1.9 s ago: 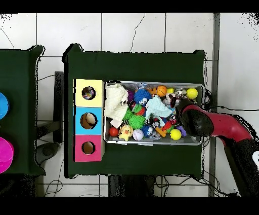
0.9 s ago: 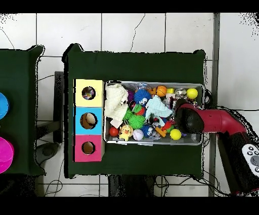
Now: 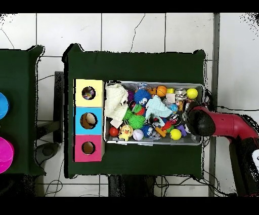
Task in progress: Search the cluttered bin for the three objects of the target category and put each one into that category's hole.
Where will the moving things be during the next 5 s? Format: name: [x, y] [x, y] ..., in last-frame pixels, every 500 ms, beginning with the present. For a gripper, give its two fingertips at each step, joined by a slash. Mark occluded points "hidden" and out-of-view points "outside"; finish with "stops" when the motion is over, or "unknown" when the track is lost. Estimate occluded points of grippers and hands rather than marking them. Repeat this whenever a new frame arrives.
gripper: [188, 100]/[196, 101] [195, 106]/[202, 107] [196, 107]/[204, 108] [196, 106]/[204, 107] [197, 106]/[204, 107] [197, 106]/[204, 107] [197, 106]/[204, 107] [197, 106]/[204, 107] [196, 106]/[204, 107] [198, 106]/[204, 107] [203, 107]/[203, 107]

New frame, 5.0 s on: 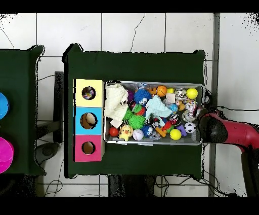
gripper: [203, 107]/[203, 107] [201, 107]/[201, 107] [187, 109]/[187, 109] [179, 114]/[179, 114] [181, 116]/[181, 116] [184, 115]/[184, 115] [181, 114]/[188, 116] [180, 113]/[188, 115] [178, 112]/[186, 114] [178, 118]/[185, 118] [181, 115]/[188, 116]

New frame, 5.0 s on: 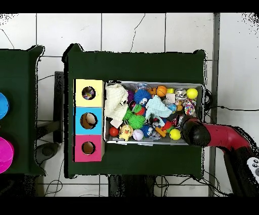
gripper: [181, 115]/[188, 116] [181, 115]/[189, 116] [186, 113]/[194, 114] [188, 112]/[195, 113] [186, 112]/[194, 113] [186, 110]/[194, 111] [188, 108]/[196, 109] [192, 105]/[200, 107] [197, 101]/[204, 103] [204, 100]/[204, 100] [203, 100]/[203, 100]

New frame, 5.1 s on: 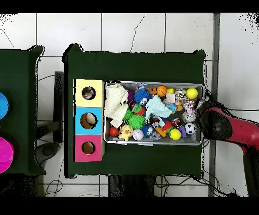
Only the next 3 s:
gripper: [203, 99]/[203, 99] [201, 101]/[201, 101] [194, 101]/[194, 101] [185, 99]/[185, 99] [181, 99]/[181, 99] [176, 101]/[176, 101] [168, 99]/[168, 99]

